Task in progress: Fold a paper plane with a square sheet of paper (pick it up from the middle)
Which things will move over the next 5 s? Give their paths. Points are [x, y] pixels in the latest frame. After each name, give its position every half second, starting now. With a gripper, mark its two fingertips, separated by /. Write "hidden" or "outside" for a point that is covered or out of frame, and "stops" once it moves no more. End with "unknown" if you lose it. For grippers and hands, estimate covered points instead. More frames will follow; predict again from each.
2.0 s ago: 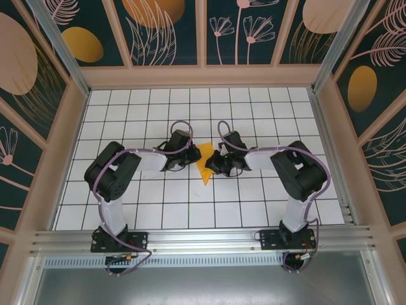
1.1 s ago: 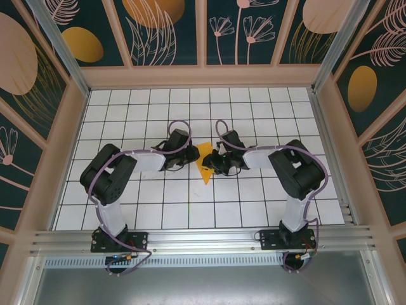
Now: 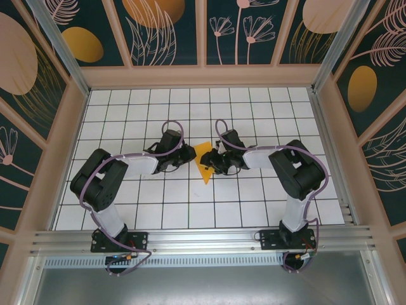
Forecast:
robot's left gripper: [191, 155]/[194, 154] [198, 157]/[198, 157] [201, 163]/[201, 163] [200, 166]/[201, 166] stops
robot's right gripper: [201, 164]/[206, 168] [206, 168]/[206, 168] [206, 168]/[206, 168] [206, 168]/[206, 168] [206, 168]/[206, 168] [207, 168]/[207, 168] [208, 177]/[208, 177] [205, 179]/[206, 180] [207, 182]/[207, 183] [204, 178]/[205, 178] [206, 181]/[206, 181]

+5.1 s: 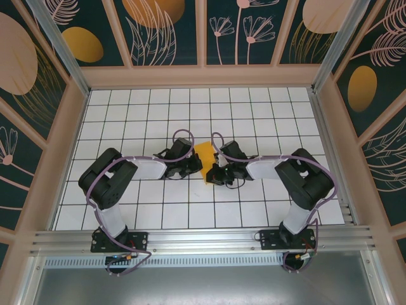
orange folded paper: [205, 160] [205, 160] [204, 159] [203, 159] [203, 159] [202, 159] [201, 158] [199, 158] stops
robot's left gripper: [200, 166]/[200, 166] [200, 166]/[200, 166] [200, 166]/[200, 166] [199, 166]/[199, 166] [198, 166]/[198, 166] [197, 166]/[197, 166] [197, 161]/[200, 160] [203, 177]/[203, 177] stops
robot's right gripper: [206, 181]/[207, 181] [208, 171]/[209, 171] [212, 166]/[212, 166] [214, 162]/[215, 162] [213, 156]/[213, 156] [213, 162]/[213, 162] [211, 162]/[212, 162] [211, 161]/[211, 162] [206, 164]/[207, 164] [203, 170]/[203, 170] [207, 158]/[207, 158]

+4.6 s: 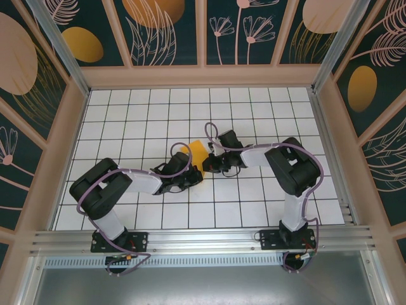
orange folded paper: [197, 158] [196, 158] [196, 158] [195, 158] [195, 158] [199, 160] [203, 161] [203, 161] [204, 157] [210, 149] [216, 151]
robot's left gripper: [201, 178]/[202, 178] [201, 179]/[201, 178] [201, 178]/[202, 178] [201, 178]/[202, 178] [201, 183]/[202, 183] [200, 176]/[200, 176] [204, 167]/[204, 166] [199, 170]/[200, 169] [198, 170]/[199, 169] [190, 157]/[200, 155] [191, 158]/[204, 161]
robot's right gripper: [203, 169]/[203, 169] [208, 154]/[209, 155] [209, 151]/[209, 151] [204, 166]/[204, 166] [203, 166]/[204, 166] [210, 168]/[212, 169] [219, 155]/[225, 159] [211, 158]/[217, 161] [208, 163]/[209, 164] [216, 145]/[216, 145] [217, 152]/[217, 152]

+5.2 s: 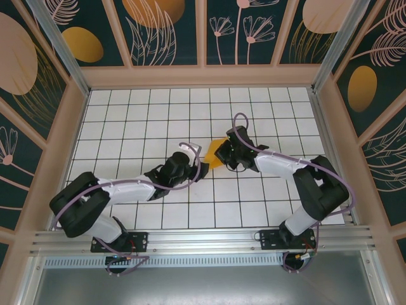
orange folded paper: [217, 153] [216, 156] [217, 157] [218, 158] [219, 162] stops
robot's left gripper: [196, 158]/[207, 163] [202, 163]/[210, 169] [204, 165]/[210, 170] [206, 167]/[210, 170] [208, 168]/[208, 169] [209, 170]/[210, 170] [211, 171]/[211, 171] [211, 172]/[213, 173] stops
robot's right gripper: [217, 155]/[217, 155] [216, 160]/[217, 161] [215, 162]/[217, 163] [213, 162]/[215, 164] [217, 150]/[225, 158] [218, 158]/[225, 162] [216, 162]/[223, 165] stops

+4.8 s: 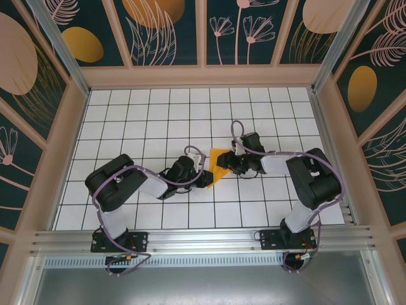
robot's left gripper: [212, 177]/[214, 177] [213, 170]/[216, 170] [211, 170]/[212, 170] [209, 170]/[210, 170] [211, 169]/[213, 168] [205, 164]/[209, 163] [211, 169]/[211, 169] [210, 169]/[211, 169] [209, 170]/[210, 170] [208, 168]/[209, 167] [211, 166]/[212, 166]

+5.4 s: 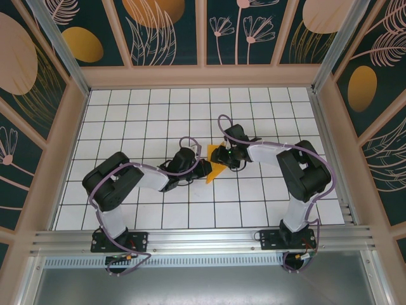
orange folded paper: [217, 161] [217, 160] [217, 160] [217, 160] [217, 159] [216, 159] [216, 159] [216, 163] [215, 167] stops
robot's left gripper: [211, 167]/[212, 167] [209, 169]/[210, 169] [210, 169]/[210, 169] [210, 169]/[210, 169] [210, 169]/[211, 169] [210, 169]/[211, 169] [210, 169]/[211, 169] [209, 172]/[209, 172] [206, 175]/[207, 175] [206, 175]/[206, 175] [206, 171]/[208, 171]
robot's right gripper: [214, 162]/[223, 165] [215, 162]/[223, 165] [215, 161]/[223, 164] [219, 155]/[223, 157] [214, 164]/[216, 165] [216, 160]/[218, 161] [219, 151]/[222, 152] [222, 161]/[225, 162] [219, 158]/[221, 159] [212, 159]/[214, 160] [212, 161]/[214, 162]

